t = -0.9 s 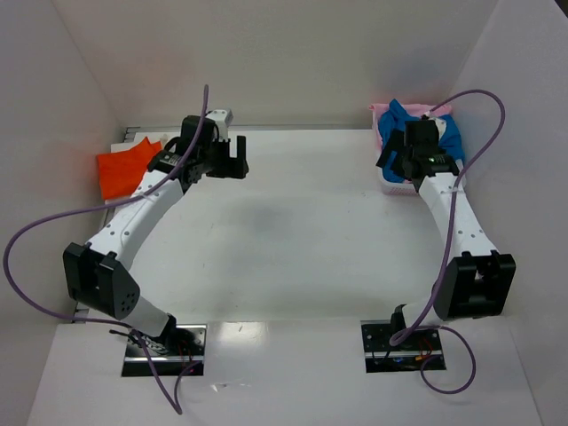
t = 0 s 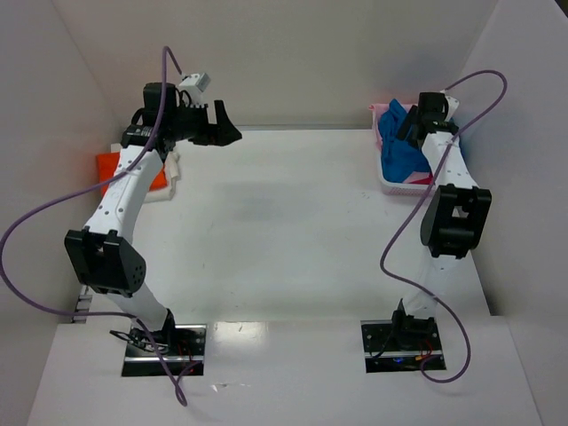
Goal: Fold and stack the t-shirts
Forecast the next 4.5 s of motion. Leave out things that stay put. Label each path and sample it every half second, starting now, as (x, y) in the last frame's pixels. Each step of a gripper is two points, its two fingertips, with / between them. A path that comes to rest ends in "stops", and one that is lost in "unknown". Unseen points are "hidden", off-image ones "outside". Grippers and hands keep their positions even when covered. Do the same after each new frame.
blue t-shirt: (415, 143) (415, 143) (415, 143) (412, 142) (395, 136) (371, 146) (363, 156) (344, 152) (361, 143) (382, 135)
robot's left gripper: (218, 133)/(241, 135) (221, 139)/(242, 142) (220, 142)/(242, 145) (222, 145)/(243, 148) (264, 142)/(274, 151) (325, 163)/(329, 178) (351, 198)/(351, 198) (296, 155)/(296, 155) (220, 87)/(220, 87) (239, 107)/(251, 117)
robot's right gripper: (406, 139)/(431, 152) (404, 140)/(419, 148) (402, 148)/(417, 155) (412, 154)/(412, 154) (391, 100)/(391, 100) (378, 103)/(378, 103) (373, 111)/(373, 111) (382, 110)/(382, 110) (385, 85)/(385, 85) (388, 66)/(388, 66)

